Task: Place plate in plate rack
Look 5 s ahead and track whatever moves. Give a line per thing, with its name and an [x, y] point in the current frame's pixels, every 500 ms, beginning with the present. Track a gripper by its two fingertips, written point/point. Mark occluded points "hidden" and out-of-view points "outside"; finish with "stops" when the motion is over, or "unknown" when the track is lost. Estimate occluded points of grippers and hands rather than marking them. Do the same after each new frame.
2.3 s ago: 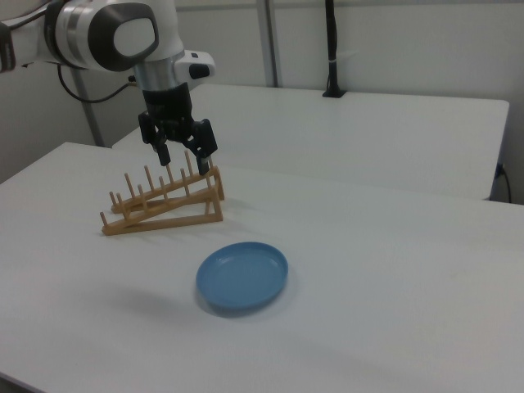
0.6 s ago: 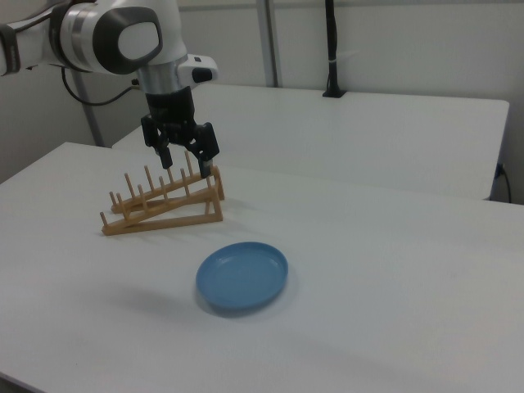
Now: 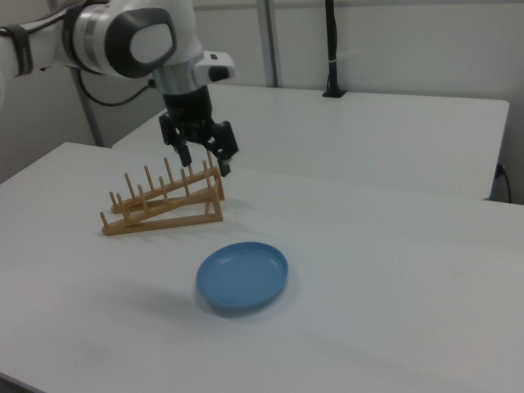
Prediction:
blue plate: [242, 276] [242, 276] [242, 276] [242, 276] [242, 276] [242, 276] [242, 276] [243, 275] [244, 274] [243, 267] [241, 256]
gripper: [225, 174]/[190, 165] [273, 212]/[235, 205] [291, 247]/[262, 242] [296, 272]/[277, 269] [297, 283]/[279, 277] [298, 279]/[281, 272] [297, 284]/[280, 277] [290, 286]/[282, 283] [287, 285]/[284, 283] [287, 283]/[285, 283] [287, 279]/[285, 279]

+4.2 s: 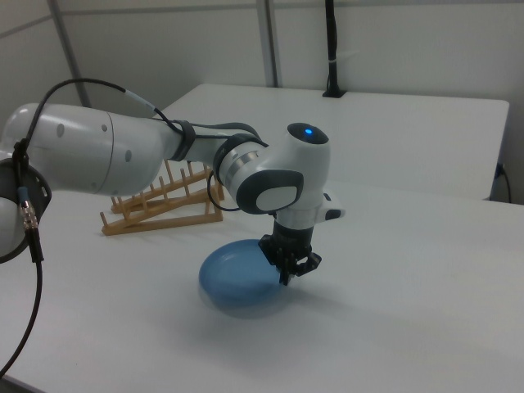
blue plate: [244, 273] [242, 262] [240, 250] [238, 238] [237, 202] [235, 166] [231, 131] [220, 106] [214, 101] [207, 96] [205, 95]
gripper: [287, 284]/[285, 283] [288, 282]/[287, 282] [285, 272]/[283, 272] [284, 248]/[283, 248] [277, 217]/[275, 216] [280, 160]/[278, 160] [272, 117]/[270, 117] [256, 89]/[254, 90] [247, 74]/[246, 75] [228, 64]/[227, 65] [211, 58]/[210, 59]

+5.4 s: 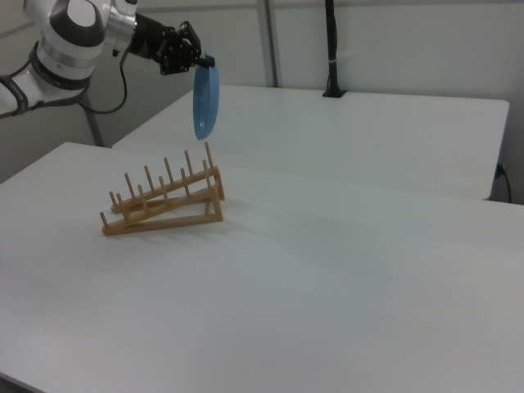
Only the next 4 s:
blue plate: [206, 97] [207, 110] [203, 120] [199, 130] [196, 140] [196, 149] [196, 154] stops
gripper: [214, 63]/[213, 64] [216, 78]/[215, 79] [208, 92]/[207, 93] [206, 97]/[205, 98] [201, 103]/[200, 105] [205, 92]/[191, 113] [193, 85]/[175, 100] [171, 113]/[148, 108] [172, 141]/[146, 129]

